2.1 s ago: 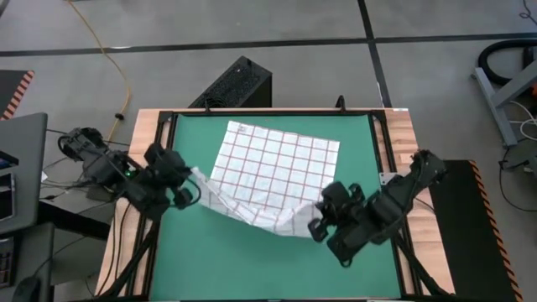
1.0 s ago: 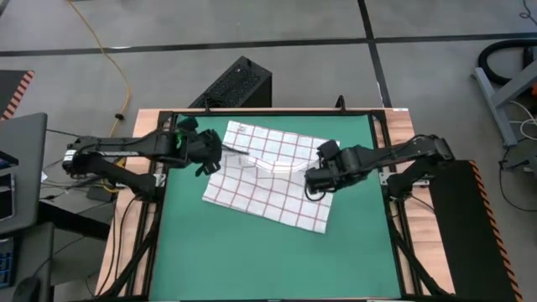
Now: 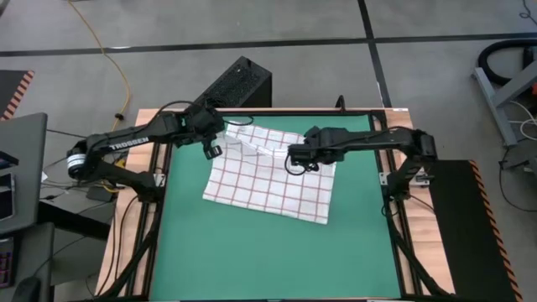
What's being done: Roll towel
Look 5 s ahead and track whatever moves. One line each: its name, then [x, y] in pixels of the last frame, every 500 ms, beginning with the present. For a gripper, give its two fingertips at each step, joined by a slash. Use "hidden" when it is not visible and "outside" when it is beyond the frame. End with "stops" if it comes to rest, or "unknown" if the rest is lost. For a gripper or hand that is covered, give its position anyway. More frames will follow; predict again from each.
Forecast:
robot's left gripper: [214, 129]/[214, 129] [219, 129]/[219, 129] [226, 123]/[226, 123] [225, 120]/[225, 120] [227, 125]/[227, 125] [226, 117]/[226, 117] [230, 123]/[230, 123] [232, 119]/[232, 119] [233, 116]/[233, 117] [232, 113]/[235, 117] [246, 149]/[245, 151]
robot's right gripper: [326, 146]/[326, 146] [330, 151]/[330, 151] [331, 149]/[331, 149] [335, 152]/[335, 152] [335, 152]/[335, 152] [334, 150]/[334, 150] [334, 145]/[334, 145] [337, 146]/[338, 146] [335, 143]/[338, 141] [334, 143]/[342, 137] [313, 157]/[319, 150]

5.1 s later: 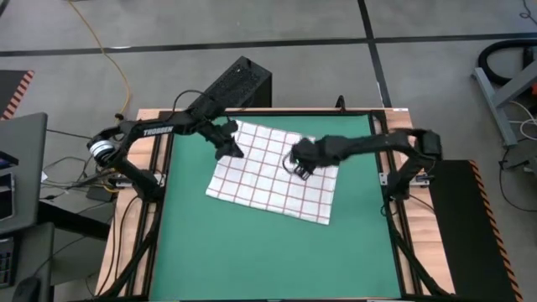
robot's left gripper: [245, 155]/[245, 156] [238, 175]/[238, 175] [233, 183]/[233, 183] [224, 186]/[224, 186] [224, 184]/[224, 184] [240, 184]/[240, 184] [265, 203]/[265, 203] [274, 205]/[274, 205] stops
robot's right gripper: [306, 161]/[313, 154] [306, 202]/[309, 198] [308, 216]/[311, 213] [310, 218]/[313, 215] [308, 216]/[311, 213] [308, 217]/[310, 213] [310, 224]/[312, 219] [321, 226]/[324, 219] [329, 229]/[332, 224] [321, 217]/[324, 213] [325, 226]/[328, 222]

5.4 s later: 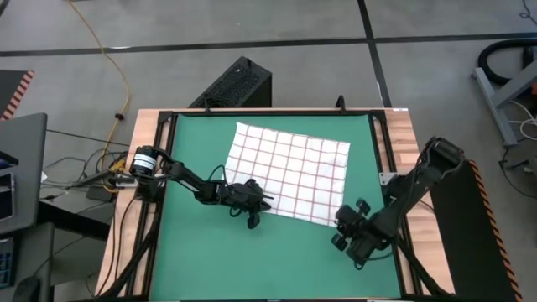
white towel with red checks: [284, 174] [284, 174] [284, 174] [284, 174] [284, 174] [285, 175] [285, 175] [285, 175] [281, 173] [268, 169] [260, 172]
robot's left gripper: [272, 206]/[272, 206] [272, 206]/[272, 206] [271, 206]/[271, 206] [271, 207]/[271, 207] [249, 187]/[249, 187] [226, 193]/[226, 193] [223, 199]/[223, 199] [222, 202]/[222, 202] [224, 201]/[224, 201] stops
robot's right gripper: [334, 221]/[337, 217] [328, 233]/[332, 221] [334, 233]/[337, 221] [336, 228]/[338, 224] [337, 227]/[337, 226] [337, 227]/[337, 226] [336, 226]/[337, 226] [337, 222]/[337, 221] [309, 200]/[309, 199] [273, 180]/[273, 179] [248, 182]/[248, 181]

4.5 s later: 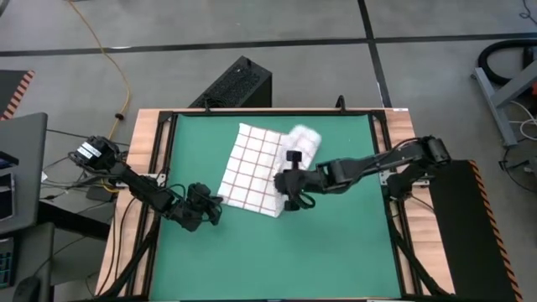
white towel with red checks: [268, 169] [260, 172] [250, 174] [247, 175] [254, 179] [255, 183] [248, 185] [248, 187] [252, 189] [252, 191] [251, 194]
robot's left gripper: [224, 198]/[224, 198] [225, 197]/[225, 197] [227, 198]/[227, 198] [239, 203]/[239, 203] [263, 216]/[263, 216] [255, 221]/[255, 221] [224, 219]/[224, 219] [236, 232]/[236, 232] [256, 229]/[256, 229] [242, 233]/[242, 233] [213, 227]/[213, 227]
robot's right gripper: [273, 180]/[273, 179] [248, 182]/[248, 181] [225, 183]/[225, 183] [229, 167]/[229, 167] [235, 177]/[235, 177] [240, 182]/[240, 182] [231, 193]/[231, 193] [229, 190]/[229, 190] [227, 202]/[227, 202] [228, 204]/[228, 204] [223, 200]/[223, 200]

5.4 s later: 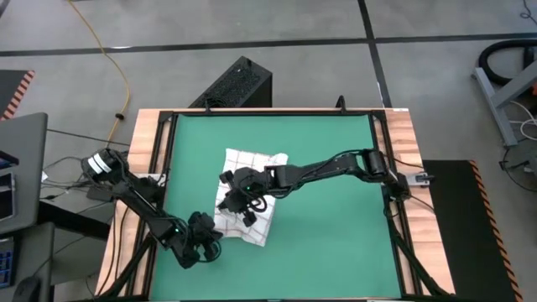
robot's left gripper: [220, 234]/[220, 234] [219, 233]/[219, 233] [220, 232]/[220, 232] [222, 233]/[222, 233] [224, 236]/[224, 236] [218, 236]/[218, 236] [214, 240]/[214, 240] [211, 222]/[211, 222] [218, 216]/[218, 216] [209, 234]/[209, 234] [208, 230]/[206, 236]
robot's right gripper: [217, 209]/[217, 209] [217, 222]/[217, 222] [218, 229]/[218, 229] [216, 232]/[216, 232] [216, 231]/[215, 231] [215, 231]/[213, 227] [218, 235]/[212, 224] [215, 224]/[210, 212] [254, 232]/[249, 221] [257, 253]/[257, 240] [257, 253]/[258, 240]

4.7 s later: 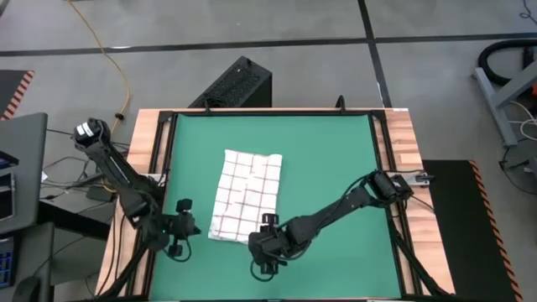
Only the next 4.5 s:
robot's left gripper: [202, 233]/[202, 233] [212, 226]/[209, 234] [215, 225]/[211, 232] [215, 226]/[211, 233] [213, 228]/[208, 235] [210, 229]/[205, 236] [213, 231]/[210, 236] [213, 232]/[209, 240] [218, 232]/[213, 241] [214, 230]/[212, 236]

